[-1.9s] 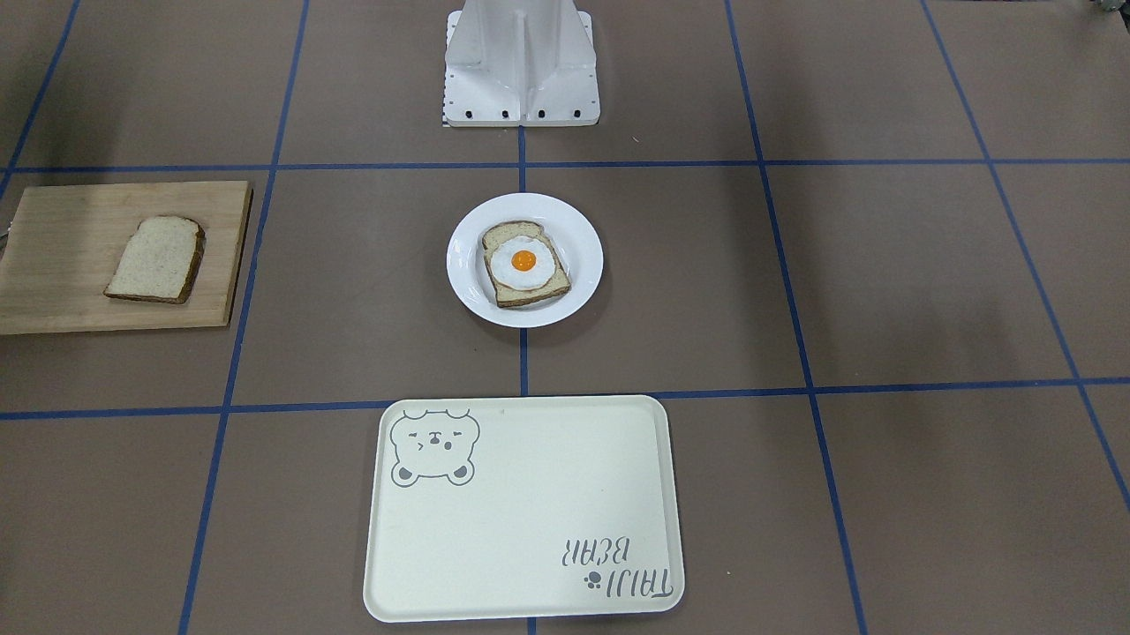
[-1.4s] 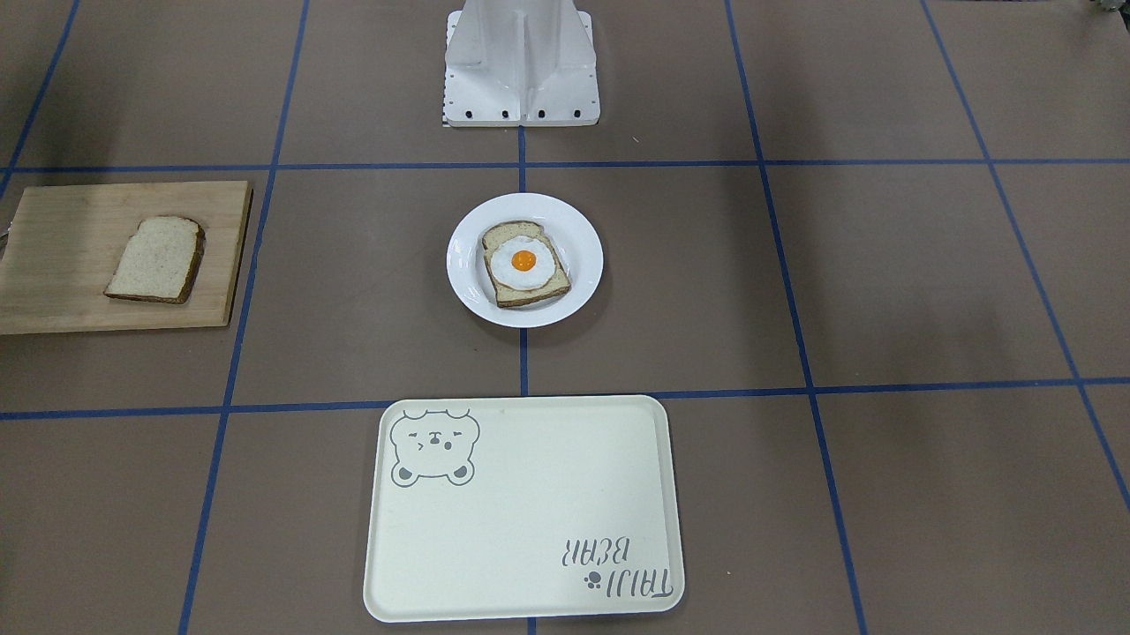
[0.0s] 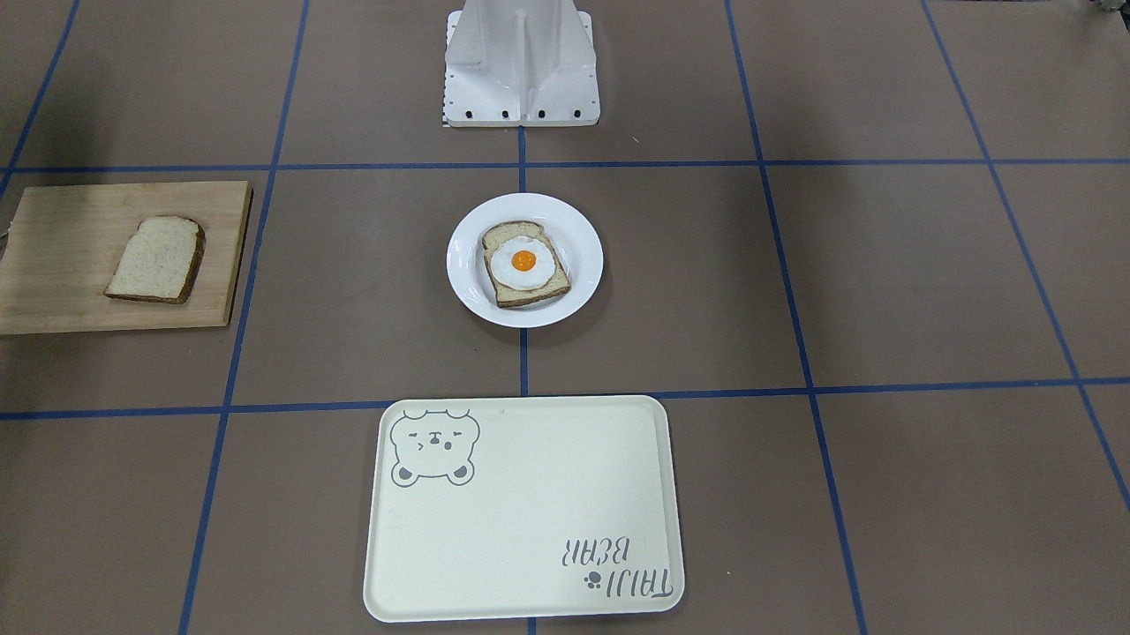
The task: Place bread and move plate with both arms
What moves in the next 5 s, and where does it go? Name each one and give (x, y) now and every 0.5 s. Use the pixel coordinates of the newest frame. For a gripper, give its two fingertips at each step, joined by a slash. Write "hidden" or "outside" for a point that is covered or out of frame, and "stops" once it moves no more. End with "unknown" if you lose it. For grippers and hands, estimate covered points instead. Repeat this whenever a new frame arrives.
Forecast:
robot's right gripper: outside outside (95, 253)/(46, 256) (136, 254)/(98, 256) (143, 253)/(110, 254) (146, 254)/(120, 255) (146, 252)/(134, 253) (136, 248)/(131, 248) (117, 236)/(114, 237) (90, 216)/(89, 217) (124, 223)/(122, 224)

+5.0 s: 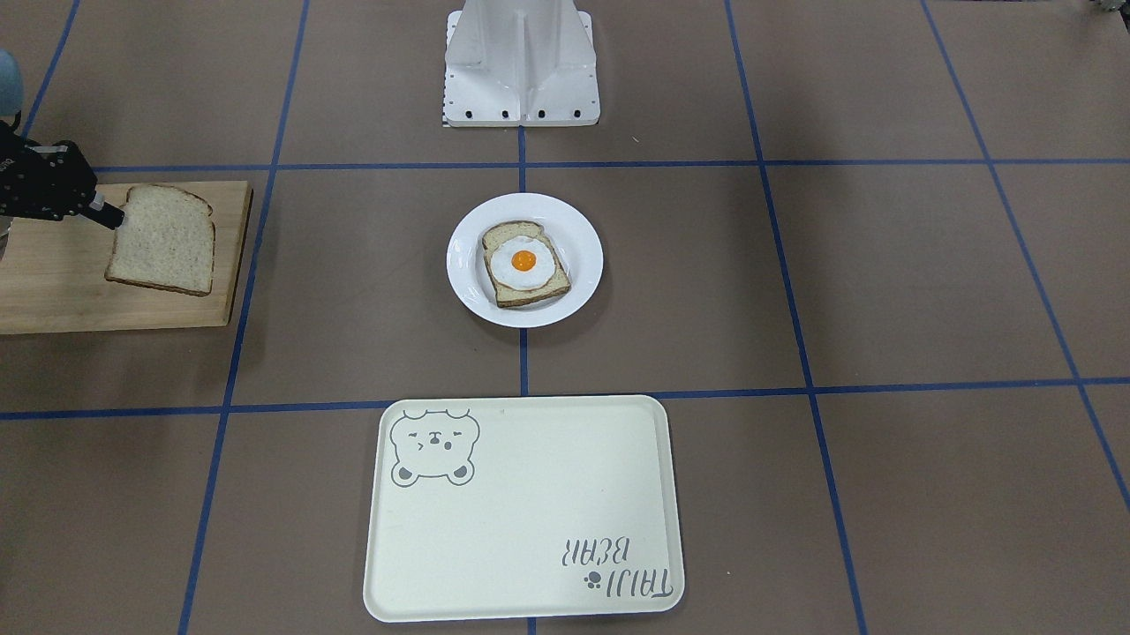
plain bread slice: (162, 240) (312, 228) (462, 216) (533, 219) (526, 238) stops
robot's left gripper: outside outside outside outside outside outside outside outside outside (1115, 194)/(1060, 159) (965, 210)/(921, 177)
robot's right gripper: (124, 223)/(122, 224) (286, 226)/(285, 227) (474, 192)/(473, 193) (502, 212)/(501, 214) (492, 229)/(491, 230) (497, 232)/(493, 236) (465, 251)/(420, 286) (259, 345)/(197, 368) outside outside outside

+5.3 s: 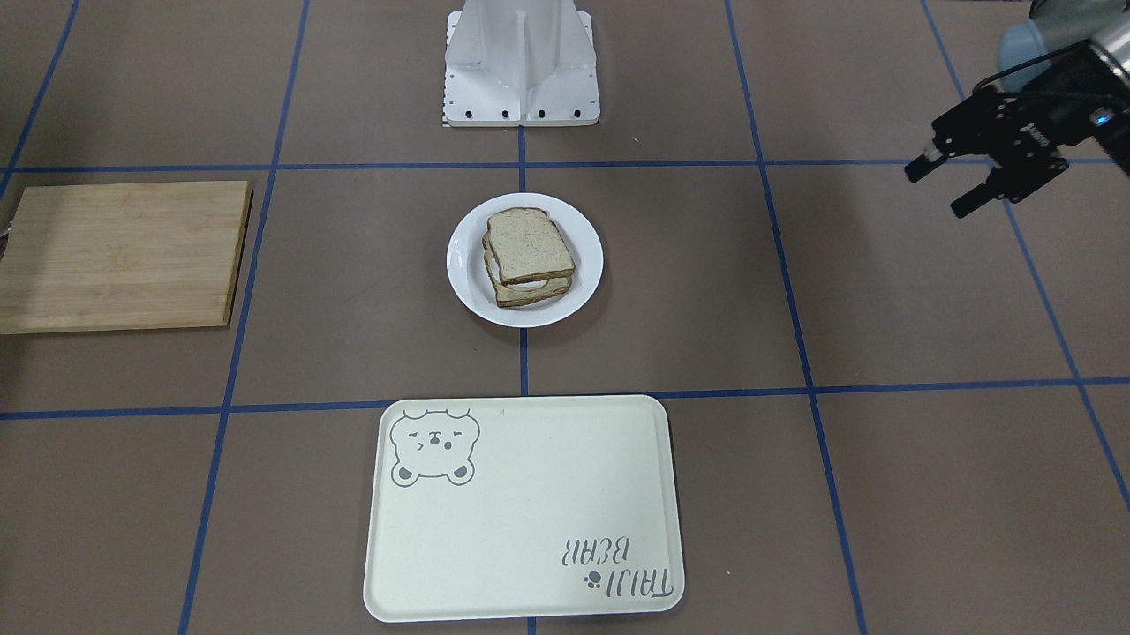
plain bread slice: (528, 245) (528, 245) (528, 245) (528, 245) (528, 245) (528, 245) (520, 245) (510, 244) (500, 244) (493, 245) (486, 247)
white round plate: (524, 259) (524, 259) (524, 259) (524, 259) (524, 259) (524, 259) (517, 260) (506, 260) (496, 261) (490, 263) (484, 265)
bread slice with fried egg: (524, 265) (524, 265) (524, 265) (524, 265) (524, 265) (524, 265) (517, 265) (506, 265) (497, 265) (491, 268) (486, 270)
robot's left gripper: (860, 237)/(815, 207) (728, 253)/(687, 227) (647, 237)/(610, 215) (608, 237)/(580, 220) (600, 238)/(575, 225) (595, 239)/(575, 229) (574, 239)/(560, 233) (564, 236)/(562, 235) (557, 231)/(555, 230) (553, 226)/(551, 225) (544, 225)/(543, 225)

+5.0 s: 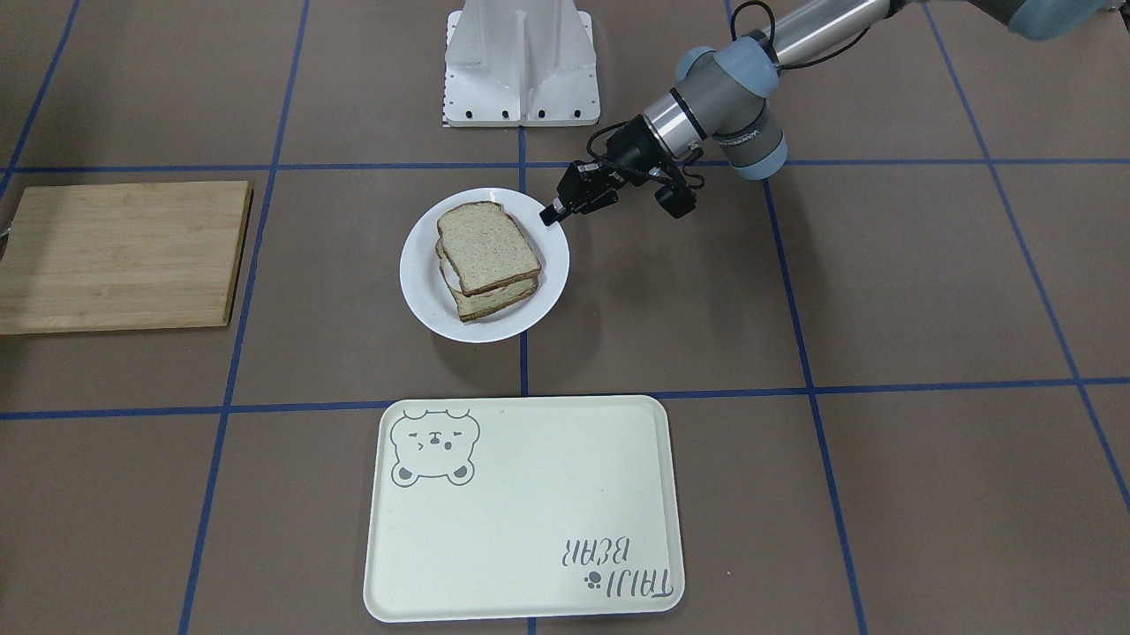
plain bread slice: (486, 247) (496, 323) (517, 418) (533, 482) (534, 497) stops
white round plate: (484, 265) (495, 341) (520, 434) (539, 499) (540, 514) stops
bread slice with fried egg: (486, 270) (496, 346) (519, 441) (537, 504) (538, 518) stops
robot's left gripper: (544, 225)/(543, 225) (549, 270)/(548, 270) (560, 361)/(559, 361) (575, 427)/(573, 428) (568, 438)/(567, 439) (569, 423)/(553, 431) (575, 370)/(540, 377) (624, 299)/(565, 292) (781, 290)/(707, 275) (1028, 309)/(941, 285) outside/(1105, 261)

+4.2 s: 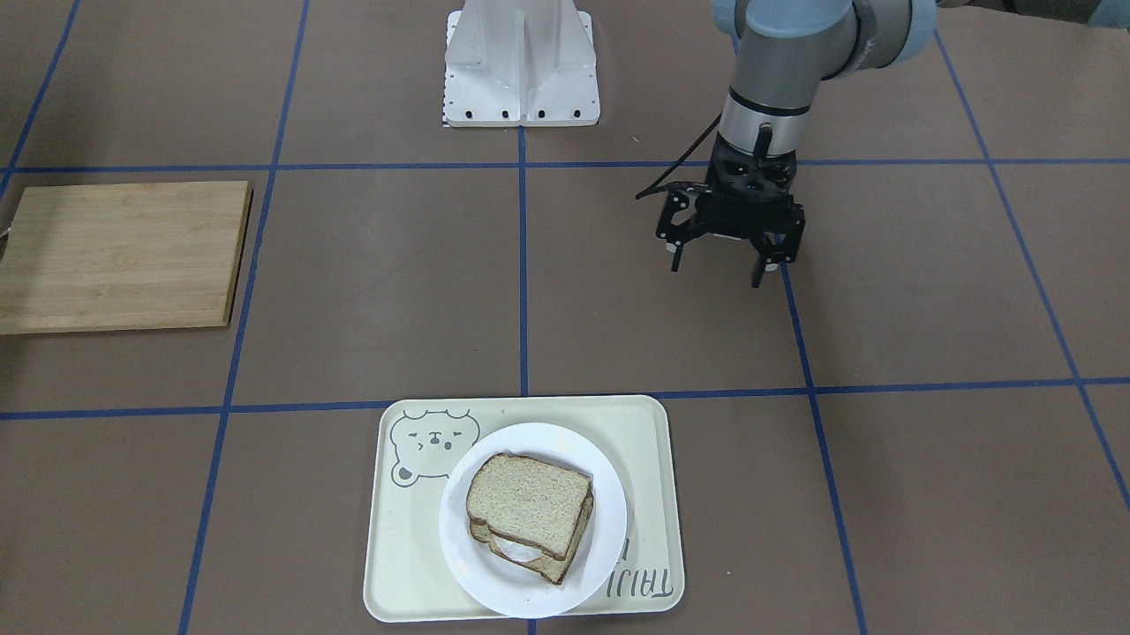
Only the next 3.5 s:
robot's left gripper: (852, 299)/(774, 281) (1110, 302)/(1021, 281) outside outside outside stops

